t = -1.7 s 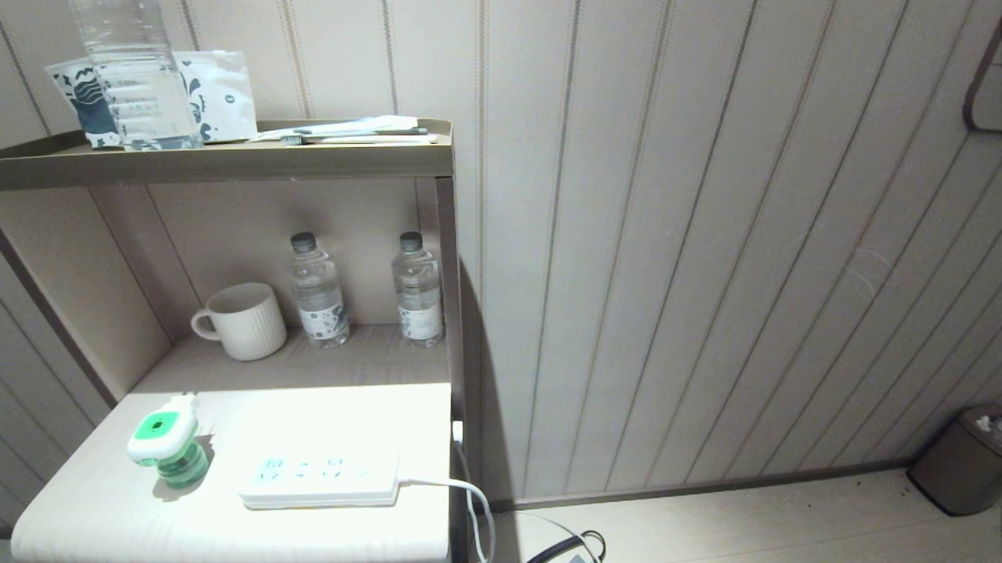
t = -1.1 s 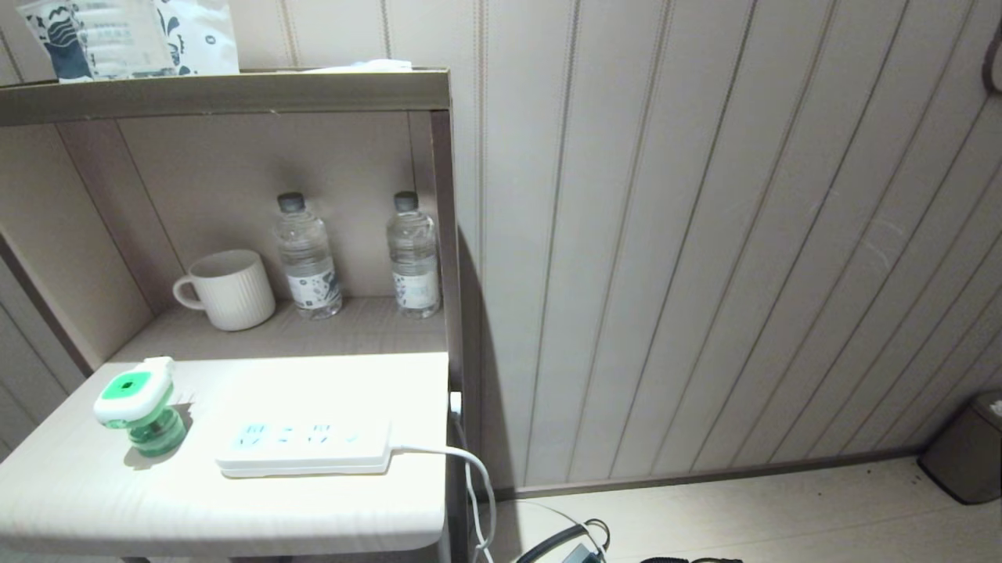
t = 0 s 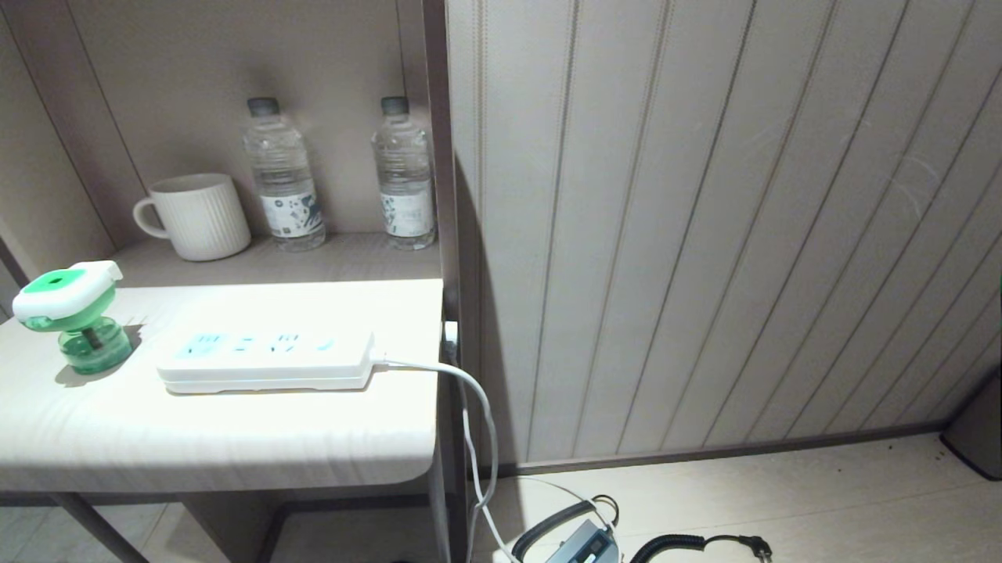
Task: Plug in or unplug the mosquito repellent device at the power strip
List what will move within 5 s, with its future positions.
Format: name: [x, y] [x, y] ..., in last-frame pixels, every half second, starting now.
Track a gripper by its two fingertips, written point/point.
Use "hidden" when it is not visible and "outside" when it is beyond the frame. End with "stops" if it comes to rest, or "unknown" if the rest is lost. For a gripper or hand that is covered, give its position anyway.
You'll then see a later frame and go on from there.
robot's left gripper: outside outside [12, 399]/[56, 400] outside/[33, 424] outside/[29, 351] outside/[69, 310] outside/[91, 306] outside/[108, 312] [16, 314]/[124, 300] [26, 308]/[131, 293] [38, 307]/[141, 293]

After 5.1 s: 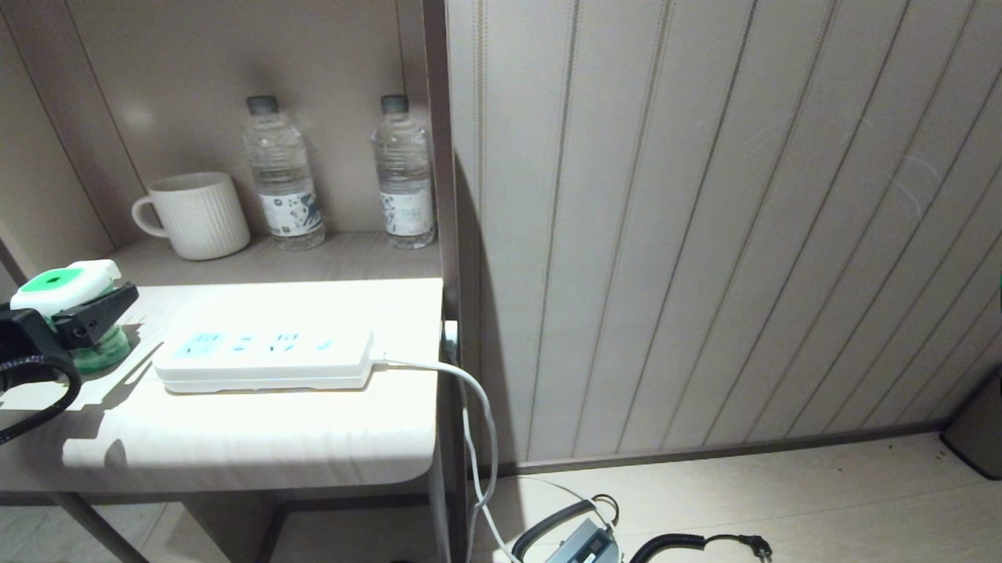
green and white mosquito repellent device: [77, 316] [77, 316] [75, 314] [71, 312] [75, 306] [80, 314] [50, 308] [29, 314] [15, 325] [2, 336] [2, 338]
robot's left gripper: [38, 305]/[141, 291] [42, 297]/[144, 283] [61, 294]/[132, 286] [68, 289]/[122, 283] [76, 273]/[130, 268] [105, 288]/[154, 290] [56, 265]/[111, 262] [9, 272]/[65, 270] outside/[35, 292] outside/[6, 285] outside/[10, 285]

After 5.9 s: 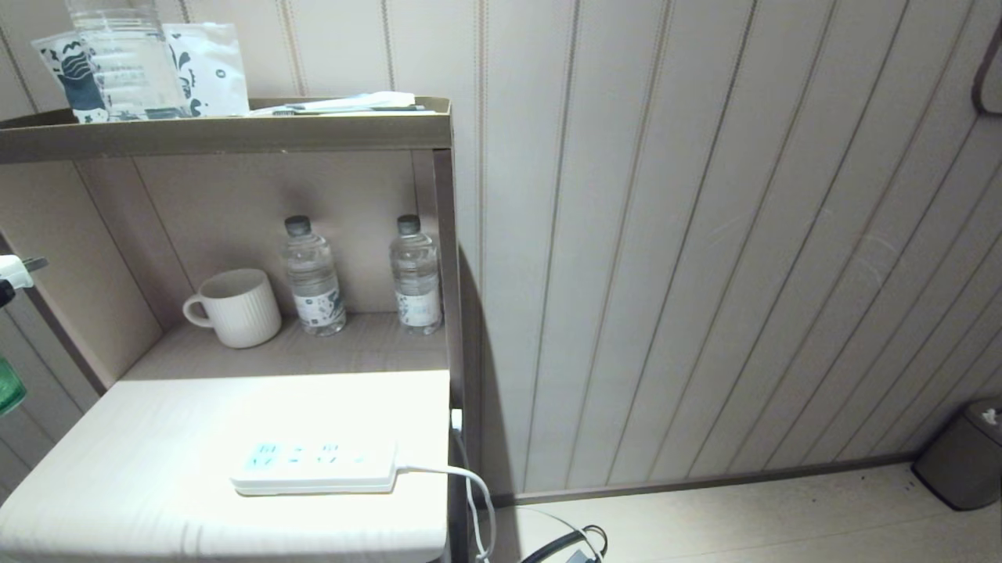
green and white mosquito repellent device: [3, 341] [8, 354] [34, 435] [78, 443] [122, 450] [212, 434] [269, 449] [267, 466] [265, 484] stops
robot's left gripper: outside/[23, 290] outside/[44, 302] [50, 391]/[107, 389] [61, 477]/[119, 477] [128, 434]/[191, 428] [229, 417]/[283, 413] [257, 443]/[307, 439] [250, 469]/[301, 464] stops

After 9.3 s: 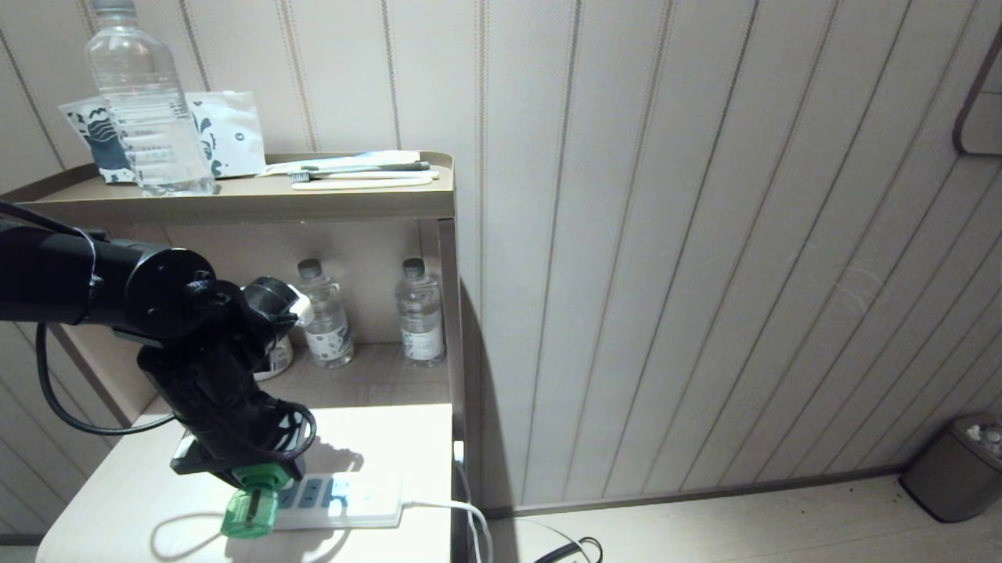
robot's left gripper: [249, 485]/[300, 478] [251, 487]/[302, 481] [260, 484]/[309, 478] [258, 496]/[307, 490] [261, 498]/[310, 494] [268, 492]/[315, 488] [266, 501]/[313, 497] [263, 500]/[311, 497] [246, 499]/[318, 493] [234, 481]/[320, 473] [207, 465]/[304, 456]

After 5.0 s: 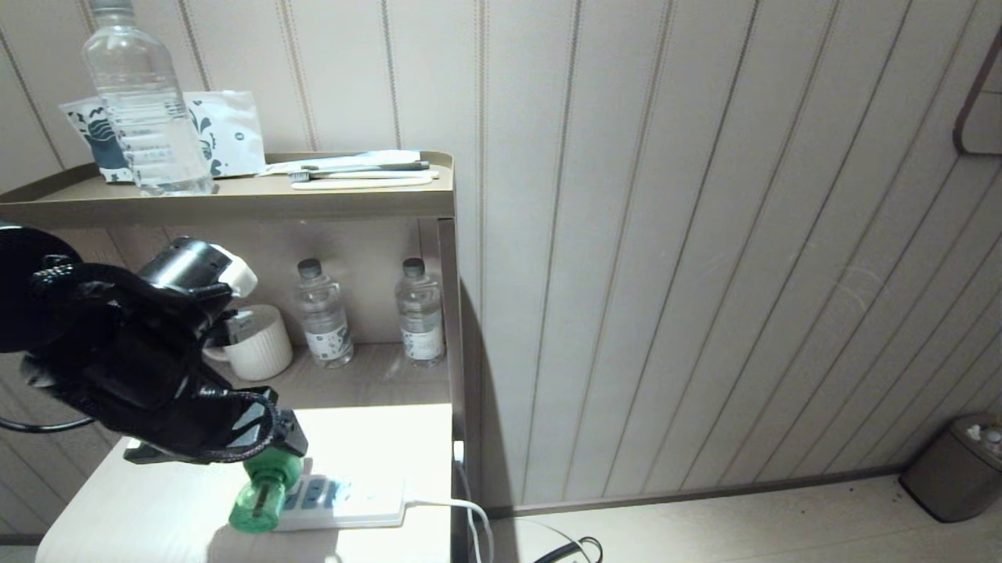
robot's left gripper: [207, 465]/[304, 456] [159, 479]/[247, 472] [154, 502]/[157, 502] [60, 542]/[63, 542] outside outside outside outside outside outside outside

